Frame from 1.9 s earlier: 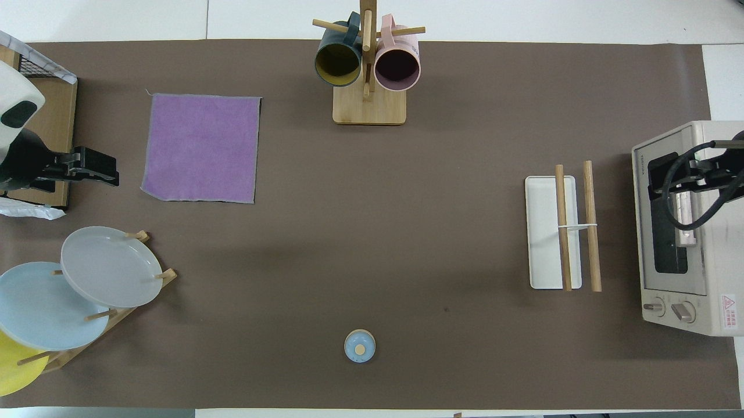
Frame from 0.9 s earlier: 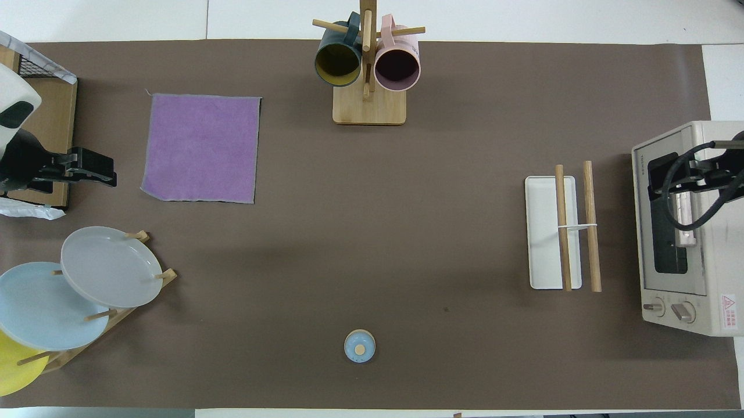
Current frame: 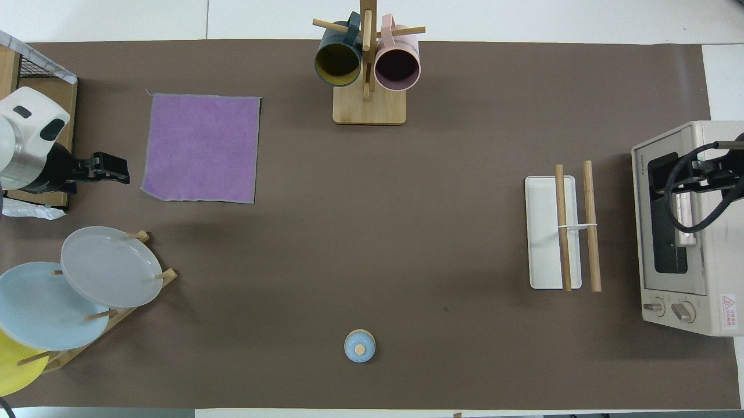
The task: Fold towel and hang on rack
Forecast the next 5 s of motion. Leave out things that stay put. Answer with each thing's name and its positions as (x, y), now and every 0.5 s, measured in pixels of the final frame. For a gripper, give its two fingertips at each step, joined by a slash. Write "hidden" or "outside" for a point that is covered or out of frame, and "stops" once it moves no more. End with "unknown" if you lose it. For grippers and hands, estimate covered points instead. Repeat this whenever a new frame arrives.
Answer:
purple towel: (202, 149) (202, 149) (202, 149) (202, 149) (202, 149) (203, 149) (202, 148) (216, 150) (245, 157) stops
robot's left gripper: (123, 177)/(72, 187) (147, 171)/(108, 184) (157, 171)/(126, 185) (162, 175)/(135, 188) (155, 184)/(149, 187) (159, 184)/(158, 185) (144, 171)/(144, 171) (185, 165)/(185, 165) (260, 188)/(259, 188) (273, 197)/(241, 188) (254, 182)/(214, 179)

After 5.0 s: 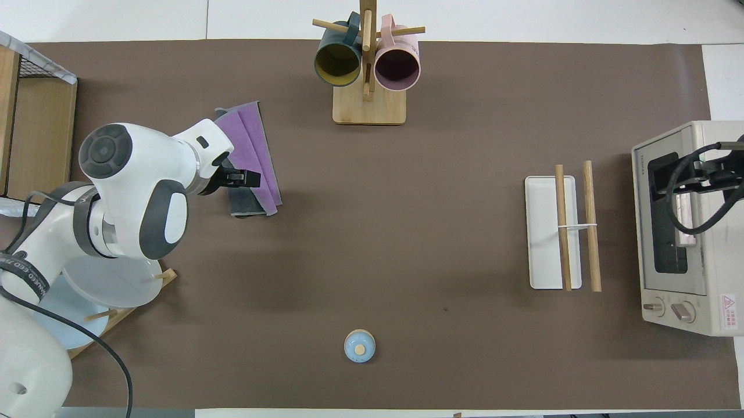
purple towel: (246, 159) (246, 159) (246, 159) (246, 159) (246, 159) (246, 160) (247, 163) (252, 171) (257, 179) (270, 193) (292, 176)
robot's left gripper: (253, 180)/(214, 178) (243, 180)/(212, 181) (243, 183)/(218, 184) (243, 188)/(220, 189) (243, 189)/(226, 190) (239, 189)/(234, 189) (236, 186)/(233, 187) (229, 171)/(226, 173) (246, 165)/(245, 169) (260, 175)/(261, 179) (277, 151)/(278, 155)
robot's right gripper: (725, 195)/(657, 193) (725, 195)/(657, 193) (725, 195)/(657, 193) (725, 195)/(657, 193) (725, 195)/(657, 193) (725, 195)/(657, 193) (725, 195)/(657, 193) (725, 195)/(657, 193) (725, 195)/(657, 193) (716, 215)/(650, 216) (560, 228)/(514, 201)

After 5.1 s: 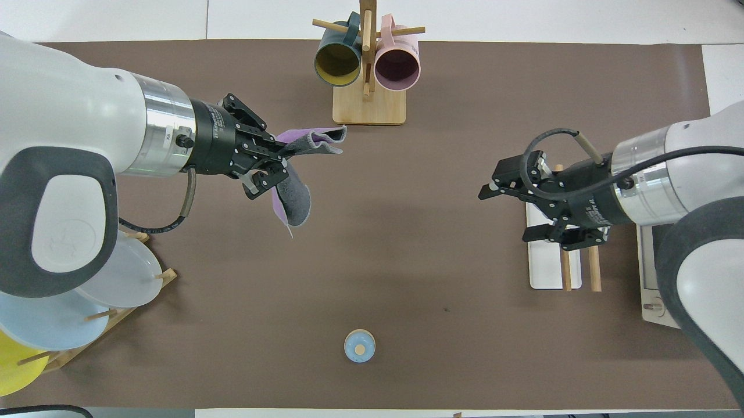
purple towel: (298, 171) (325, 175) (341, 179) (345, 181) (339, 168) (354, 155) (366, 150) (385, 180) (462, 208) (543, 233) (572, 243)
robot's left gripper: (286, 150)/(287, 153) (319, 153)/(321, 157) (333, 157)/(335, 161) (344, 164)/(346, 168) (342, 155)/(344, 159) (347, 153)/(354, 169) (338, 149)/(356, 187) (306, 144)/(321, 185) (215, 133)/(221, 182) (131, 133)/(120, 188) (114, 149)/(72, 183)
robot's right gripper: (524, 232)/(484, 194) (410, 210)/(400, 143) (362, 188)/(362, 124) (340, 177)/(340, 123) (333, 164)/(332, 146) (343, 149)/(342, 145) (355, 136)/(355, 136) (372, 181)/(372, 181) (498, 204)/(498, 204) (553, 241)/(553, 241) (585, 250)/(585, 250)

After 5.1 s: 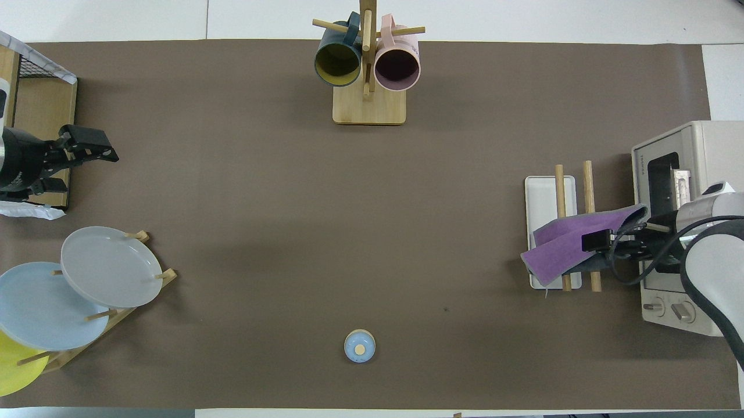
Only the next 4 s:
robot's left gripper: (110, 154)/(62, 183) (108, 182)/(45, 190) (105, 193)/(39, 197) (123, 182)/(61, 184) stops
robot's right gripper: (592, 251)/(592, 251) (606, 254)/(602, 254) (633, 249)/(596, 244) (669, 230)/(618, 231) (683, 212)/(626, 217) (685, 199)/(624, 204) (687, 194)/(625, 199) (690, 194)/(627, 196) (695, 190)/(631, 191)

